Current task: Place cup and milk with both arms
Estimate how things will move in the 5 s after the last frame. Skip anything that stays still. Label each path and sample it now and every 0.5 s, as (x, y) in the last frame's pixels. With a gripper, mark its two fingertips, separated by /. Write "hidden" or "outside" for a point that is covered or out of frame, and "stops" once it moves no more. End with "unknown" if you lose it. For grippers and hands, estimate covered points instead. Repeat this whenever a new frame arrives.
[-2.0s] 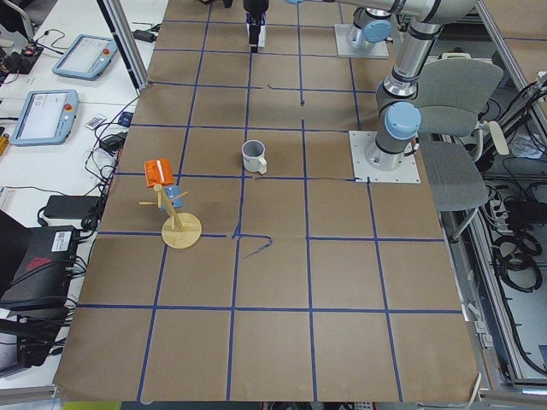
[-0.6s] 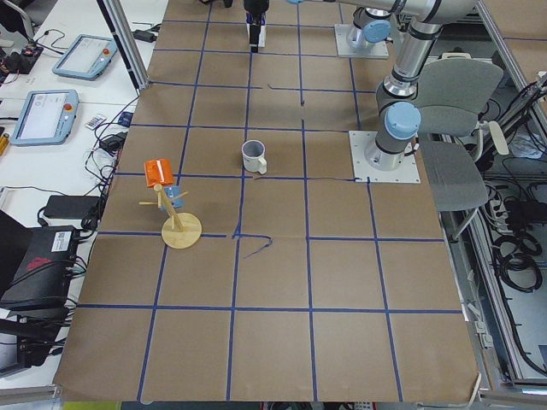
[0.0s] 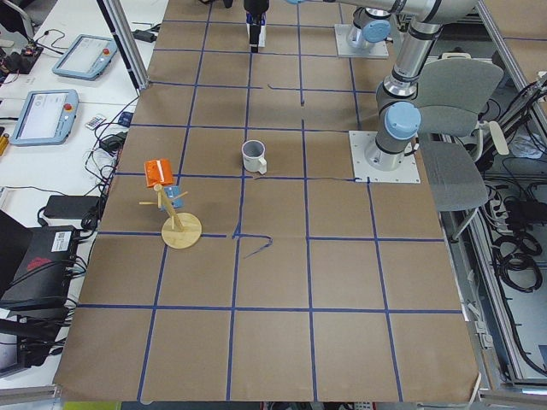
white mug: (254, 157) (254, 157) (254, 157) (253, 156) (253, 155) (252, 153) (253, 130) (254, 101) (254, 86) stops
robot's left gripper: (255, 54)/(256, 37) (255, 57)/(257, 40) (262, 89)/(266, 72) (255, 136)/(261, 119) (259, 150)/(262, 141) (257, 146)/(257, 145) (250, 113)/(250, 112) (251, 80)/(251, 79) (250, 78)/(248, 73) (248, 72)/(245, 55) (260, 57)/(261, 39)
robot's right gripper: outside outside outside outside outside outside outside outside outside outside (245, 8)/outside

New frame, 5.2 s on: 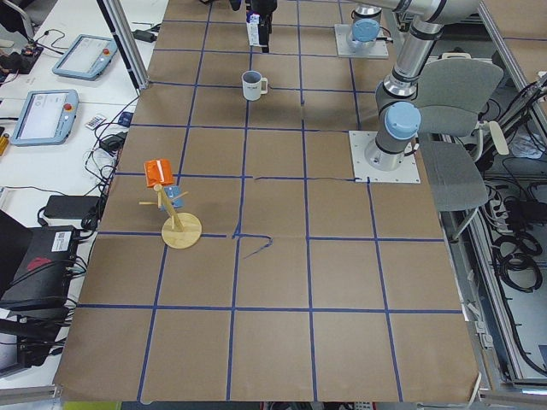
blue and white milk carton: (256, 25) (256, 25) (256, 25) (252, 24) (249, 27) (249, 45) (248, 56) (247, 62) stops
robot's right gripper: (248, 10)/outside (251, 17)/(253, 6) (255, 20)/(256, 12) (251, 11)/(252, 7) (247, 17)/(247, 15) (250, 41)/(249, 38) (250, 47)/(249, 44) (248, 53)/(248, 51) (249, 56)/(248, 53) (250, 58)/(249, 53) (246, 54)/(246, 45)

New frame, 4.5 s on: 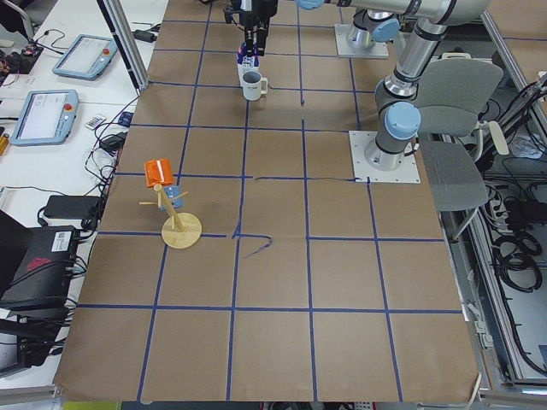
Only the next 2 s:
robot's right gripper: (250, 58)/(249, 53) (246, 55)/(246, 45) (230, 25)/(229, 13) outside outside

